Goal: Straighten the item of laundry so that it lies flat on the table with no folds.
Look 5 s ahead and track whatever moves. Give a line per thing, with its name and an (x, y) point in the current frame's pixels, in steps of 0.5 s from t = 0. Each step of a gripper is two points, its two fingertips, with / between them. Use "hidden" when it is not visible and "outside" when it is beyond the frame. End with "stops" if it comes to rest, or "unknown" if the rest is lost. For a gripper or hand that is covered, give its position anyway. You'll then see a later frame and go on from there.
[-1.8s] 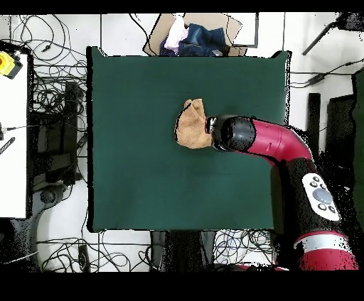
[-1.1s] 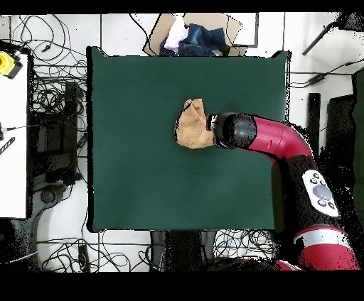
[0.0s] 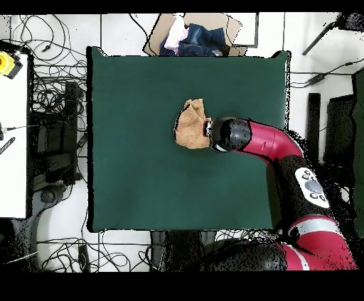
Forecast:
gripper: (209, 128)/(219, 129) (208, 131)/(218, 132) (208, 132)/(219, 133) (208, 132)/(219, 133) (208, 132)/(219, 133) (208, 132)/(218, 133) (214, 133)/(214, 133) (217, 131)/(217, 131) (219, 129)/(219, 129) (213, 128)/(224, 129) (213, 129)/(224, 129)

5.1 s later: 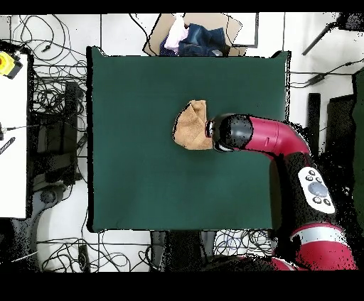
gripper: (213, 129)/(224, 129) (213, 130)/(223, 130) (213, 133)/(224, 134) (214, 134)/(224, 134) (214, 134)/(224, 134) (213, 135)/(223, 135) (210, 138)/(221, 138) (211, 139)/(218, 139) (215, 139)/(215, 139) stops

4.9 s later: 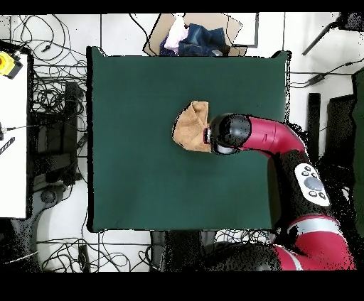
gripper: (215, 139)/(215, 139) (211, 138)/(211, 138) (188, 138)/(188, 138) (178, 144)/(178, 144) (191, 134)/(202, 135) (199, 132)/(210, 135) (204, 135)/(214, 137) (208, 135)/(218, 138) (209, 136)/(218, 139) (208, 134)/(218, 136) (210, 133)/(220, 135)

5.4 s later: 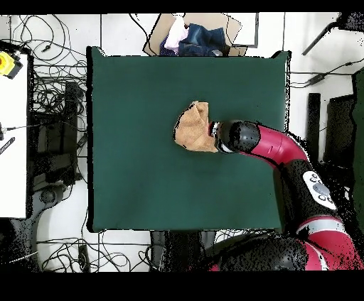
gripper: (213, 128)/(222, 130) (210, 125)/(219, 127) (211, 122)/(220, 125) (213, 122)/(223, 124) (218, 118)/(228, 120) (221, 115)/(232, 117) (219, 120)/(230, 123) (217, 122)/(228, 125) (216, 125)/(226, 127) (213, 126)/(223, 128) (212, 124)/(222, 125)

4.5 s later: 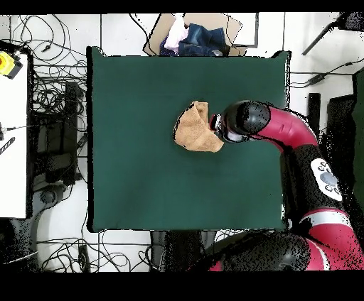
gripper: (213, 126)/(223, 128) (212, 124)/(222, 126) (213, 120)/(223, 121) (216, 118)/(226, 120) (216, 123)/(226, 124) (221, 133)/(231, 135) (220, 134)/(230, 135) (219, 127)/(229, 128) (214, 131)/(224, 133) (208, 143)/(218, 144) (206, 148)/(216, 149)

